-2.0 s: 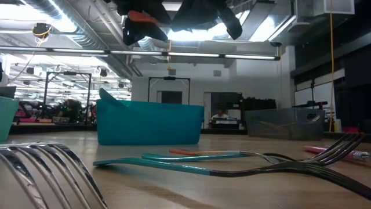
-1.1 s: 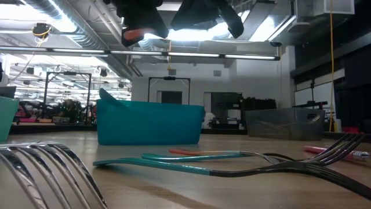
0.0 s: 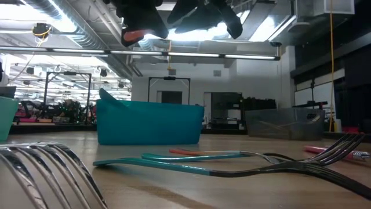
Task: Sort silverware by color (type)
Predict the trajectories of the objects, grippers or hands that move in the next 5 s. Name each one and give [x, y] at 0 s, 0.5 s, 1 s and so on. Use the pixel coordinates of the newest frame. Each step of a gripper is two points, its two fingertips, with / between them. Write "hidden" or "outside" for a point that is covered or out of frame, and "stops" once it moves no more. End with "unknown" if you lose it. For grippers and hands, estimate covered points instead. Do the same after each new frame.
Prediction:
robot's left gripper: [167, 36]/[167, 36] [129, 24]/[129, 24] outside outside outside outside outside outside outside outside [5, 43]/[3, 37]
robot's right gripper: [176, 30]/[170, 20] [190, 23]/[184, 15] [192, 34]/[187, 28] [192, 36]/[187, 30] [191, 35]/[186, 30] [191, 35]/[186, 30] [191, 35]/[186, 30] [193, 36]/[187, 31] [193, 36]/[187, 31] [193, 38]/[188, 32] [203, 46]/[199, 41]

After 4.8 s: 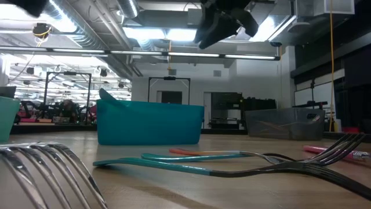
silver fork: [41, 168] [41, 168] [41, 168] [41, 168] [41, 168] [41, 168] [41, 168] [58, 163] [75, 139] [84, 69] [91, 4]
robot's left gripper: outside [80, 20]/[77, 13] [38, 66]/[29, 61] [34, 106]/[24, 105] outside outside outside outside outside outside outside

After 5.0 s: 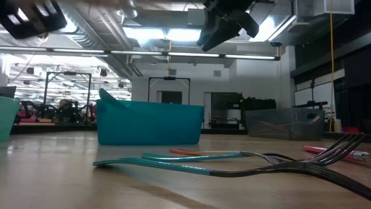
silver fork: [93, 3] [67, 10] [16, 50] hidden hidden hidden hidden hidden hidden hidden hidden
robot's left gripper: outside outside outside outside outside outside outside outside outside outside [75, 28]/[80, 24]
robot's right gripper: [204, 47]/[200, 42] [204, 47]/[199, 42] [204, 47]/[199, 42] [203, 47]/[199, 42] [203, 47]/[199, 42] [204, 47]/[199, 42] [203, 47]/[199, 42] [204, 47]/[199, 42] [203, 47]/[199, 42] [200, 54]/[197, 52] [197, 58]/[196, 59]

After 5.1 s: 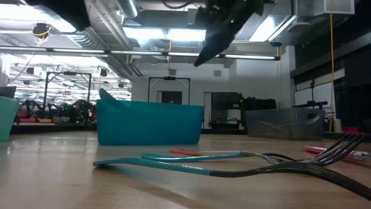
robot's left gripper: [85, 31]/[89, 28] [105, 46]/[108, 46] [106, 53]/[109, 54] [106, 54]/[109, 55] [109, 54]/[112, 54] stops
robot's right gripper: [196, 62]/[195, 63] [176, 82]/[178, 82] [174, 108]/[179, 109] [171, 121]/[175, 121] [170, 127]/[175, 127] [171, 127]/[175, 127] [174, 127]/[175, 127] [174, 129]/[176, 128] [173, 130]/[176, 129] [175, 127]/[178, 127] [177, 125]/[180, 125]

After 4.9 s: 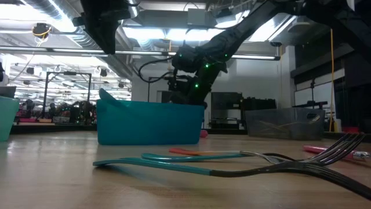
pink-handled utensil: [189, 133] [189, 133] [189, 133] [191, 133] [192, 127] [195, 101] [221, 74] [237, 50] [218, 33] [211, 20] [196, 10]
robot's left gripper: [110, 54]/[114, 54] [110, 54]/[114, 54] [112, 54]/[115, 54] [112, 54]/[115, 54] [120, 52]/[124, 52] [134, 46]/[137, 46] [139, 43]/[143, 43] [149, 49]/[152, 48] [175, 50]/[178, 45] [178, 38]/[179, 33] [183, 23]/[184, 10]
robot's right gripper: [176, 124]/[178, 124] [179, 131]/[182, 130] [184, 133]/[187, 133] [187, 133]/[187, 133] [191, 130]/[192, 130] [196, 101]/[196, 101] [230, 62]/[230, 62] [238, 52]/[238, 53] [217, 32]/[217, 32] [206, 20]/[206, 20] outside

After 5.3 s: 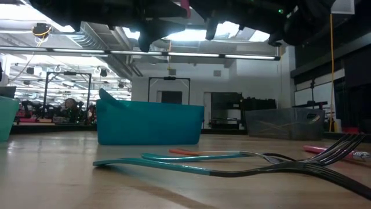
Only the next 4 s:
robot's left gripper: [186, 27]/[187, 13] [186, 19]/[188, 6] [186, 12]/[188, 2] outside outside outside outside outside outside
robot's right gripper: outside outside outside outside outside outside outside outside [243, 6]/[240, 13]

